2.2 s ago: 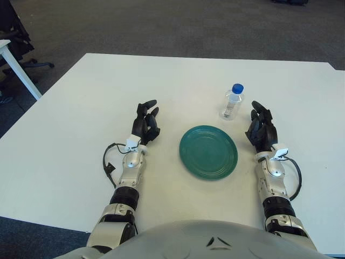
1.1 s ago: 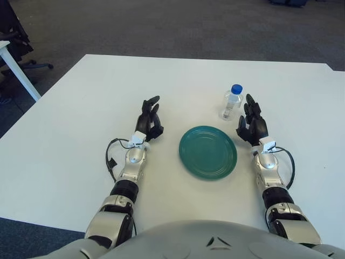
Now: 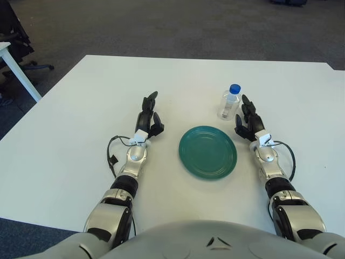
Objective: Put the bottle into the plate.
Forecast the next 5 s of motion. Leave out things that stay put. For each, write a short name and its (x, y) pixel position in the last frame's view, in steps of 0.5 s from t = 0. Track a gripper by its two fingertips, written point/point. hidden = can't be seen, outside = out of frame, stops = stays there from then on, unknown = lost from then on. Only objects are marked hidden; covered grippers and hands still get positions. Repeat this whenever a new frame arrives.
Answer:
clear plastic bottle with blue cap: (230, 104) (229, 103) (228, 102) (225, 100) (221, 99) (217, 98) (212, 97) (209, 94) (209, 93) (211, 92) (212, 92)
left gripper: (155, 112)/(157, 92) (155, 112)/(156, 90) (155, 111)/(156, 89) (155, 111)/(156, 89) (156, 111)/(156, 89) (156, 111)/(156, 88) (156, 111)/(156, 87) (156, 110)/(155, 87) (153, 109)/(153, 86) (150, 108)/(150, 85) (150, 106)/(151, 85)
right gripper: (237, 114)/(243, 95) (235, 113)/(241, 93) (231, 109)/(238, 92) (226, 105)/(234, 91) (221, 104)/(230, 89) (215, 102)/(224, 85) (208, 98)/(219, 79) (203, 96)/(216, 75) (204, 97)/(217, 80) (206, 96)/(216, 84) (207, 95)/(218, 83)

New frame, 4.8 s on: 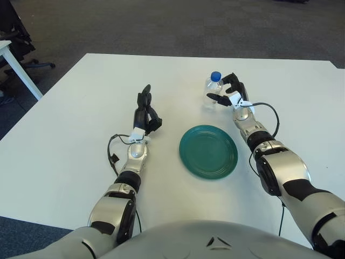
clear plastic bottle with blue cap: (212, 91) (212, 93) (212, 96) (211, 94) (213, 87) (219, 89) (219, 91) (219, 105) (218, 117) (218, 127) (220, 135)
left gripper: (149, 106)/(150, 85) (150, 106)/(153, 85) (150, 107)/(153, 85) (150, 107)/(151, 86) (150, 107)/(151, 87) (151, 109)/(154, 90) (153, 109)/(156, 91) stops
right gripper: (207, 94)/(218, 83) (208, 96)/(218, 84) (209, 98)/(219, 85) (208, 99)/(219, 84) (211, 94)/(220, 78) (216, 98)/(225, 78) (217, 101)/(226, 79) (217, 116)/(225, 93) (217, 126)/(223, 103) (217, 137)/(222, 113) (219, 147)/(222, 121)

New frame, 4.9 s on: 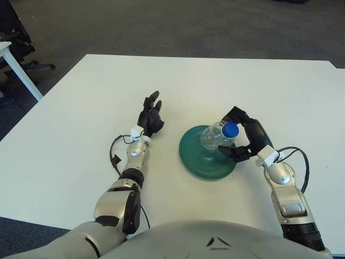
clear plastic bottle with blue cap: (219, 135) (222, 137) (230, 125) (231, 126) (232, 122) (229, 128) (226, 133) (222, 138) (218, 142) (215, 142) (213, 142)
right gripper: (218, 146)/(222, 121) (222, 148)/(224, 122) (231, 134)/(233, 109) (233, 135)/(233, 110) (234, 131)/(232, 105) (233, 137)/(228, 110) (230, 142)/(224, 115) (225, 146)/(220, 119) (221, 151)/(216, 124) (217, 150)/(212, 124) (215, 149)/(210, 124)

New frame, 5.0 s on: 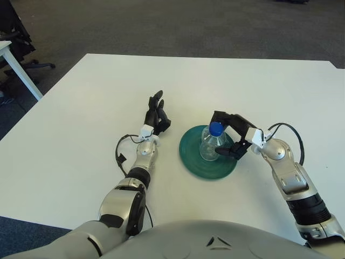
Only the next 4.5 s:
left gripper: (160, 108)/(162, 91) (162, 110)/(167, 91) (161, 109)/(165, 91) (161, 109)/(164, 91) (160, 108)/(163, 91) (159, 108)/(163, 91) (159, 109)/(163, 91) (159, 109)/(164, 92) (154, 110)/(160, 92) (152, 110)/(158, 93)
right gripper: (215, 149)/(210, 124) (214, 153)/(209, 119) (215, 155)/(202, 120) (217, 147)/(204, 111) (220, 137)/(207, 103) (228, 123)/(213, 99) (236, 113)/(220, 96) (242, 108)/(225, 93) (244, 107)/(227, 90) (241, 106)/(233, 88)

